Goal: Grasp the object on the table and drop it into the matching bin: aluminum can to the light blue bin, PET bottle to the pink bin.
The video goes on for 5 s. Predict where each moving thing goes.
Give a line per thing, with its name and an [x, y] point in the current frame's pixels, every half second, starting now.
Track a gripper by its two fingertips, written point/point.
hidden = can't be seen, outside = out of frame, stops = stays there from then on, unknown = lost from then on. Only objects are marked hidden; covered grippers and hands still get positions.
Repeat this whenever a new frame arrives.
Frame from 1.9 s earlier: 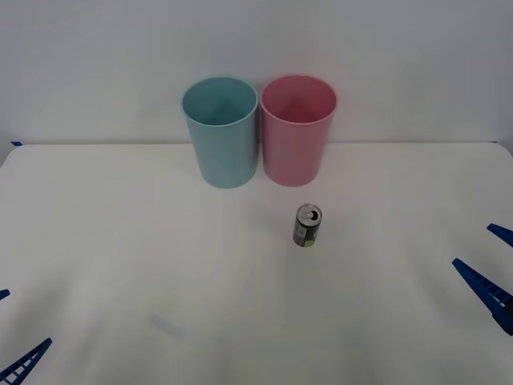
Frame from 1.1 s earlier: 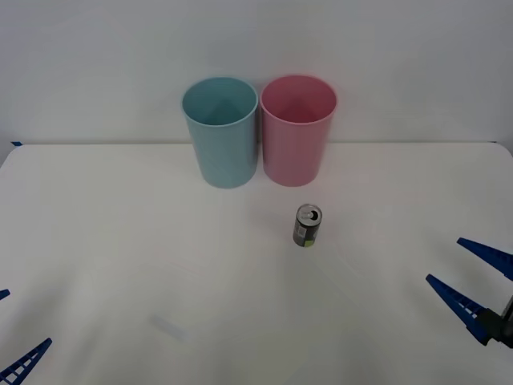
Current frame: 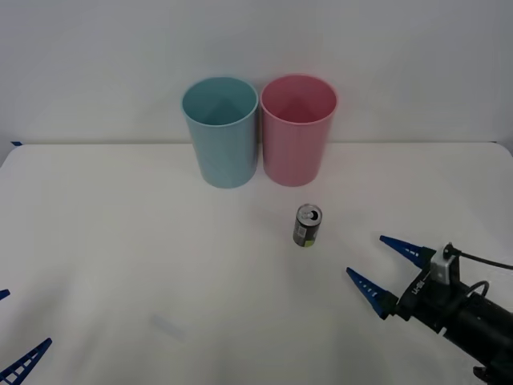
black aluminum can: [307, 225] [307, 225] [307, 225] [307, 225] [307, 225] [304, 228] [305, 229] [314, 230] [328, 221] [323, 185] [294, 137]
robot's right gripper: [359, 263]/[378, 246] [332, 244]/[351, 230] [314, 240]/[333, 225] [294, 234]/[314, 220] [281, 229]/[301, 215] [285, 227]/[299, 217] [292, 221]/[294, 220] [302, 221]/[303, 219] [315, 212]/[317, 211] [309, 173]/[311, 171] [277, 125]/[279, 124]

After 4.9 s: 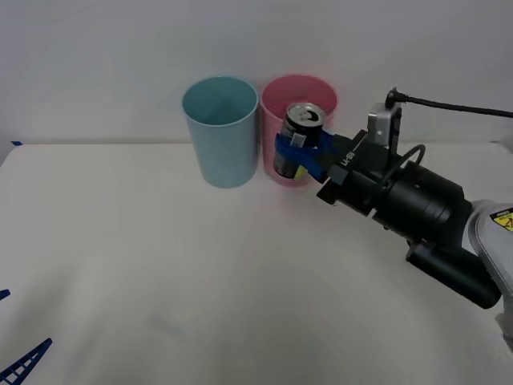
black aluminum can: [298, 141] [266, 108] [239, 77] [226, 59] [218, 66] [214, 111] [221, 136] hidden hidden hidden hidden
robot's right gripper: [281, 130]/[283, 128] [249, 96]/[251, 95] [222, 64]/[224, 63] [213, 46]/[215, 45] [207, 44]/[209, 43] [197, 48]/[218, 39] [198, 45]/[225, 34] [224, 60]/[249, 46] [270, 105]/[292, 85] [321, 158]/[340, 134] [373, 200]/[394, 179]

